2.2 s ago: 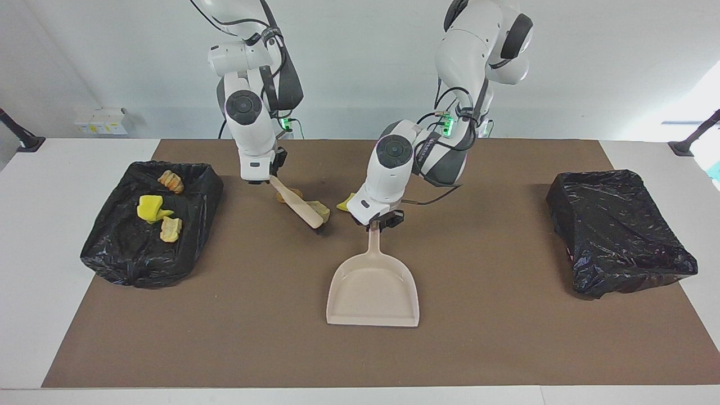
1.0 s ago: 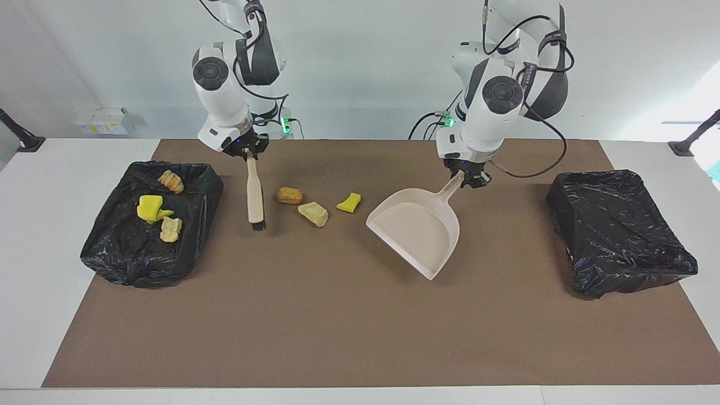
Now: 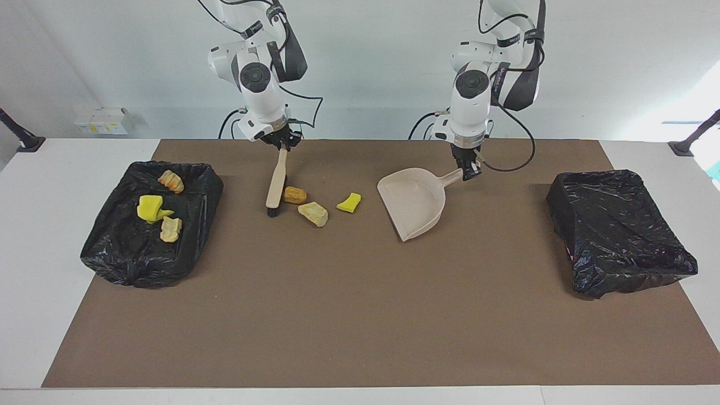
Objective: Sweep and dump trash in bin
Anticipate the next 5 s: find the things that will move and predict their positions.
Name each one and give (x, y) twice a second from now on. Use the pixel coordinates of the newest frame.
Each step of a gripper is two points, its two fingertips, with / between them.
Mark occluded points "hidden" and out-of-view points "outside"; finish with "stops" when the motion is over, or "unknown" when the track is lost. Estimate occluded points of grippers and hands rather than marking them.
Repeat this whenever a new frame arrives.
beige hand brush: (277, 183) (307, 190) (345, 198) (376, 194) (374, 185) (364, 202) (372, 223) (381, 213) (370, 197) (350, 191) (351, 181)
beige dustpan: (413, 200) (407, 203) (404, 205) (404, 205) (404, 207) (406, 210) (407, 213) (408, 214) (411, 216) (446, 223) (518, 224)
brown bread roll: (294, 195) (326, 198) (363, 199) (393, 198) (398, 197) (399, 201) (400, 205) (401, 203) (401, 203) (431, 211) (496, 215)
pale bread piece: (313, 214) (326, 217) (362, 226) (387, 233) (390, 236) (394, 238) (401, 243) (409, 233) (414, 224) (449, 231) (522, 233)
yellow sponge piece: (349, 202) (349, 202) (377, 206) (406, 209) (407, 210) (409, 213) (412, 215) (415, 210) (419, 206) (450, 211) (516, 211)
robot's left gripper: (461, 173)/(466, 180) (453, 173)/(459, 180) (448, 175)/(453, 181) (447, 175)/(453, 181) (446, 176)/(452, 182) (446, 176)/(452, 182) (444, 177)/(452, 182) (444, 177)/(451, 182) (443, 176)/(451, 182) (465, 181)/(474, 185) (524, 171)/(536, 174)
robot's right gripper: (283, 149)/(290, 150) (307, 156)/(314, 157) (348, 165)/(356, 165) (378, 161)/(386, 160) (358, 150)/(365, 147) (337, 169)/(344, 165) (347, 203)/(354, 200) (348, 201)/(354, 195) (338, 176)/(343, 169) (306, 164)/(313, 159) (333, 145)/(341, 143)

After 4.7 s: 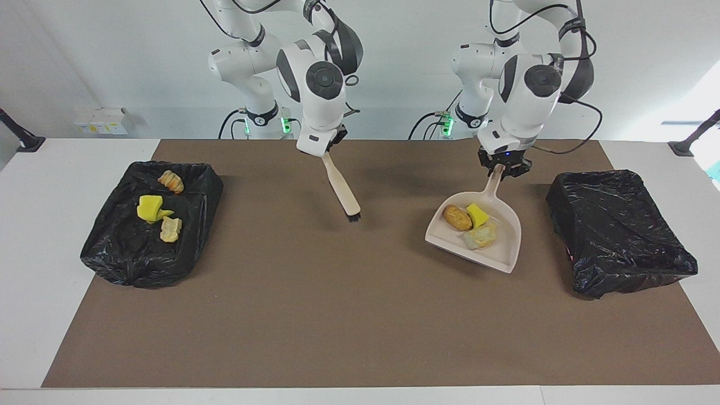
beige hand brush: (342, 188) (360, 174) (370, 177) (378, 179) stops
beige dustpan: (476, 228) (558, 221) (604, 202) (639, 187) (642, 192) (638, 201) (637, 208) (654, 208) (653, 188) (650, 177) (651, 181)
brown bread roll: (457, 217) (532, 213) (578, 193) (614, 177) (606, 187) (591, 202) (588, 214) stops
pale bread piece: (480, 236) (561, 230) (606, 211) (640, 196) (620, 214) (601, 228) (600, 238) stops
yellow sponge piece: (477, 215) (551, 207) (599, 188) (637, 174) (639, 180) (627, 193) (621, 204) (632, 209) (630, 194) (621, 181) (617, 180)
robot's left gripper: (491, 176)/(502, 180) (557, 163)/(569, 166) (618, 143)/(630, 146) (660, 127)/(673, 130) (680, 130)/(694, 135) (677, 141)/(690, 146) (683, 141)/(697, 146) (679, 142)/(693, 146) (693, 129)/(710, 131) (679, 108)/(694, 113) (707, 112)/outside
robot's right gripper: (317, 154)/(325, 151) (350, 143)/(358, 142) (371, 151)/(378, 150) (365, 146)/(387, 146) (347, 135)/(376, 132) (310, 137)/(343, 130) (250, 151)/(287, 140) (194, 156)/(235, 147) (159, 157)/(202, 157) (165, 152)/(206, 150) (169, 151)/(209, 149)

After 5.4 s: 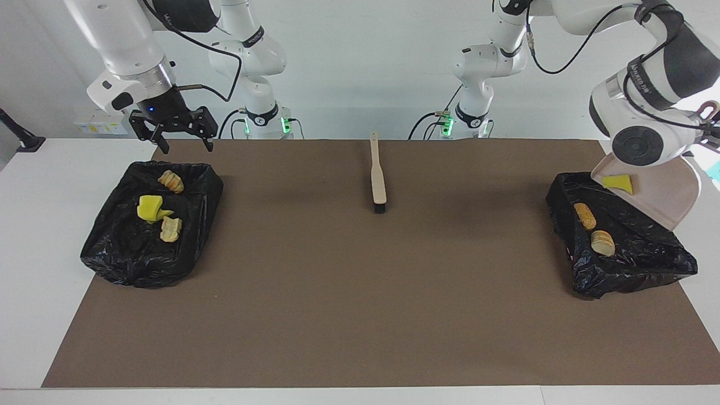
beige dustpan: (651, 186) (644, 185) (651, 184) (619, 193) (571, 204) (511, 216) (438, 240) (395, 266) (373, 270) (375, 274) (383, 280)
yellow sponge piece: (616, 183) (592, 191) (600, 195) hidden hidden (599, 192) stops
robot's left gripper: (694, 116)/(709, 123) (664, 123)/(679, 129) (688, 112)/(704, 117) (651, 123)/(666, 127) (594, 133)/(608, 137) (525, 148)/(539, 151) (441, 174)/(453, 176) (385, 208)/(396, 209) (364, 214)/(375, 215) (369, 217)/(379, 218) (377, 224)/(387, 225)

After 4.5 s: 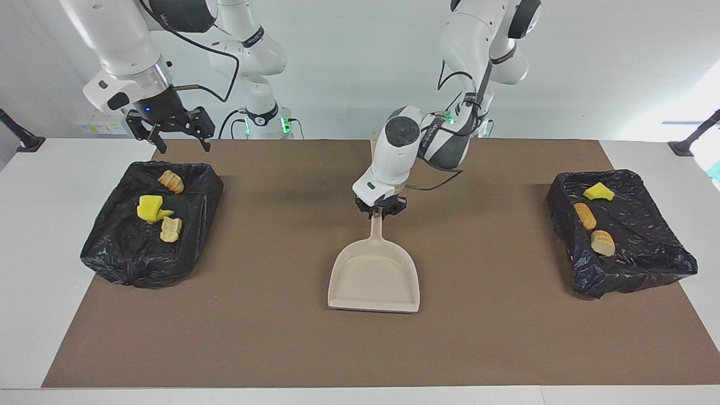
robot's left gripper: (370, 218)/(380, 219) (377, 224)/(387, 225) (369, 222)/(386, 223) (391, 211)/(423, 210) (458, 185)/(489, 179) (509, 178)/(539, 170) (532, 163)/(566, 162) (545, 128)/(582, 128) (553, 115)/(592, 115) stops

